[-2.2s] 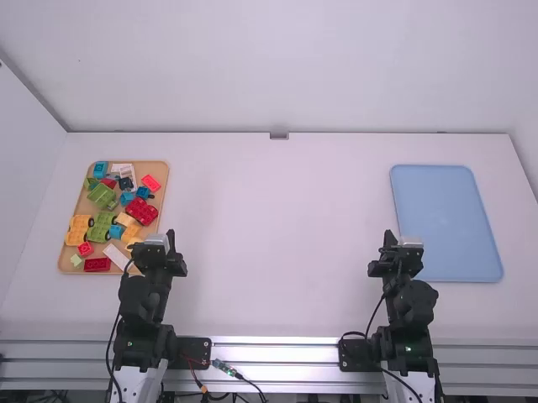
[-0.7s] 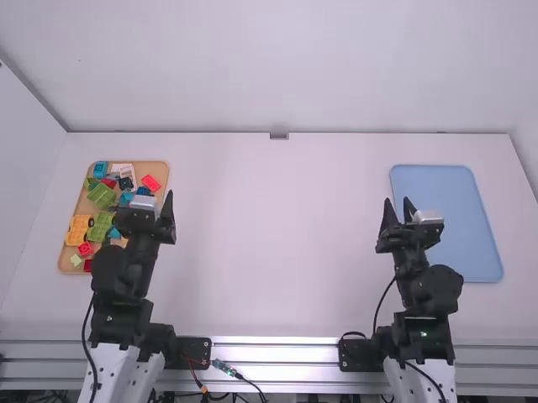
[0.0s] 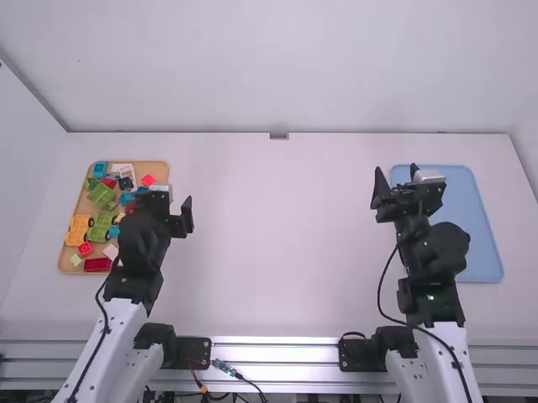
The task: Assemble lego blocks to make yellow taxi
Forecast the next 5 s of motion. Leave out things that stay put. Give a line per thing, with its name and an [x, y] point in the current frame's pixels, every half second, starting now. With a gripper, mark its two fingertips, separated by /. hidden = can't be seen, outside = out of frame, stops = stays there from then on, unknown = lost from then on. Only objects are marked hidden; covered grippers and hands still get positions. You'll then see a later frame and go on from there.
robot's left gripper: [159, 196]/[189, 198] [152, 197]/[188, 195] [142, 198]/[180, 191] [126, 202]/[163, 193] [112, 204]/[148, 193] [78, 223]/[113, 207] [52, 228]/[88, 210] [55, 215]/[92, 204] [41, 227]/[78, 218] [55, 227]/[86, 224] [57, 231]/[84, 228]
robot's right gripper: [379, 168]/[411, 165] [355, 169]/[394, 163] [345, 186]/[383, 181] [337, 177]/[373, 172] [335, 179]/[369, 173] [335, 178]/[369, 171] [335, 170]/[371, 161] stops

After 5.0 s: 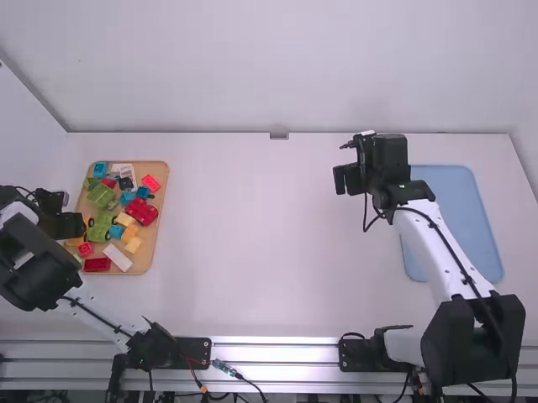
small blue block: [116, 232] [116, 232] [116, 232] [117, 231] [121, 231] [126, 231] stops
robot's left gripper: [57, 231]/[84, 228] [55, 238]/[82, 235] [58, 237]/[84, 234] [64, 240]/[89, 238] [62, 233]/[92, 231] [69, 235]/[99, 232] [68, 235]/[99, 230] [71, 238]/[99, 232] [72, 234]/[100, 228] [76, 236]/[102, 230] [81, 236]/[99, 232]

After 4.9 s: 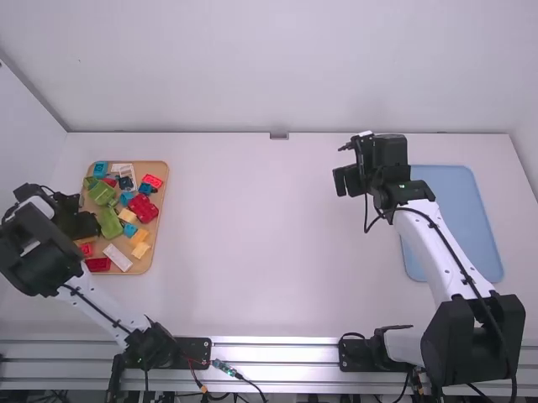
yellow toy car base: [82, 231] [77, 224] [99, 197] [175, 172] [246, 211] [258, 230] [269, 239] stops
robot's left gripper: [80, 235]/[99, 231] [70, 232]/[89, 227] [79, 208]/[99, 204] [173, 181]/[189, 190] [237, 209]/[242, 227] [251, 222]/[250, 241] [264, 231]/[262, 249] [259, 237]/[260, 255] [260, 236]/[261, 257] [255, 231]/[258, 262] [244, 218]/[248, 250]
robot's right gripper: [336, 174]/[370, 163] [336, 173]/[370, 162] [336, 172]/[370, 160] [336, 172]/[370, 160] [349, 171]/[384, 164] [347, 179]/[381, 174] [346, 186]/[381, 180] [336, 187]/[370, 179] stops

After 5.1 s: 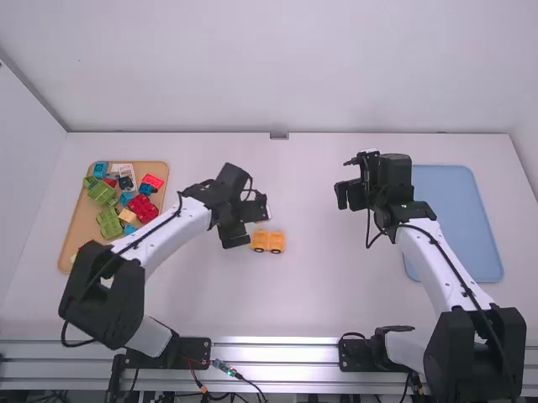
robot's left gripper: [236, 207]/[243, 240] [125, 176]/[161, 185] [97, 206]/[131, 195] [120, 230]/[152, 220] [125, 246]/[157, 236] [119, 230]/[152, 225] [121, 235]/[152, 241] [124, 238]/[152, 251] [129, 253]/[157, 266] [120, 240]/[148, 252] [124, 249]/[146, 258]
robot's right gripper: [336, 186]/[370, 178] [336, 186]/[370, 178] [321, 186]/[354, 174] [319, 186]/[351, 173] [324, 179]/[359, 165] [333, 172]/[368, 160] [355, 169]/[391, 160] [355, 168]/[390, 158] [353, 169]/[388, 157] [347, 171]/[381, 158] [347, 172]/[381, 158]

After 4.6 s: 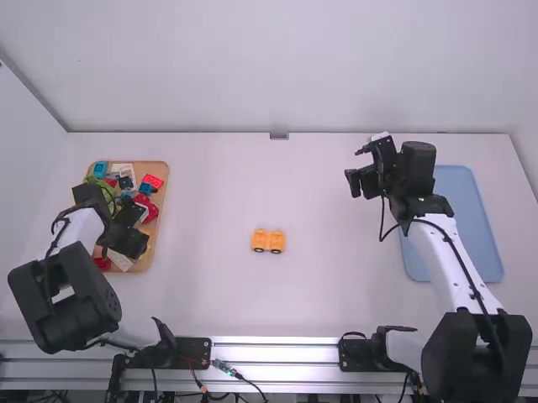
pale yellow sloped block: hidden hidden hidden hidden hidden hidden hidden hidden hidden [160, 207] [233, 193]
robot's left gripper: [119, 239]/[145, 250] [125, 248]/[147, 257] [128, 249]/[148, 258] [129, 248]/[147, 256] [131, 249]/[149, 257] [131, 250]/[149, 258] [131, 249]/[145, 255] [134, 253]/[143, 257] [122, 239]/[130, 242] [143, 207]/[151, 211] [226, 190]/[231, 197]
robot's right gripper: [347, 171]/[381, 158] [347, 173]/[380, 159] [346, 175]/[380, 161] [346, 175]/[380, 162] [346, 176]/[380, 162] [346, 176]/[380, 163] [346, 177]/[380, 163] [346, 177]/[380, 164] [346, 177]/[380, 163] [346, 174]/[380, 160] [367, 165]/[403, 159]

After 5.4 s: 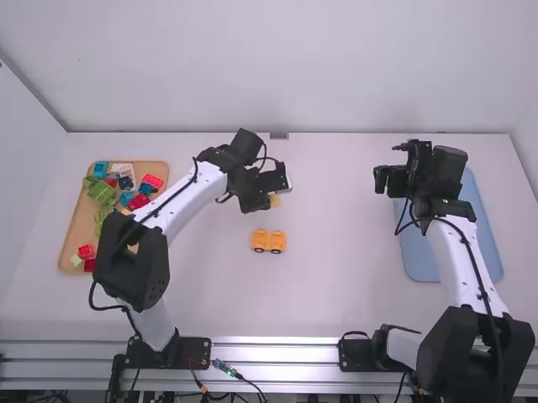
pale yellow sloped block: [272, 201] [286, 218] [300, 236] [308, 245] stops
robot's left gripper: [266, 196]/[268, 205] [290, 227]/[290, 236] [304, 242]/[304, 251] [304, 238]/[304, 246] [302, 227]/[303, 257] [290, 193]/[291, 227] [262, 214]/[261, 247] [258, 216]/[258, 250] [263, 221]/[262, 253] [265, 221]/[264, 252] [266, 228]/[265, 257]
robot's right gripper: [375, 169]/[412, 167] [381, 179]/[418, 171] [378, 198]/[412, 183] [361, 203]/[393, 183] [361, 204]/[393, 183] [354, 210]/[381, 185] [315, 234]/[328, 204] [309, 244]/[317, 212] [307, 252]/[311, 220] stops

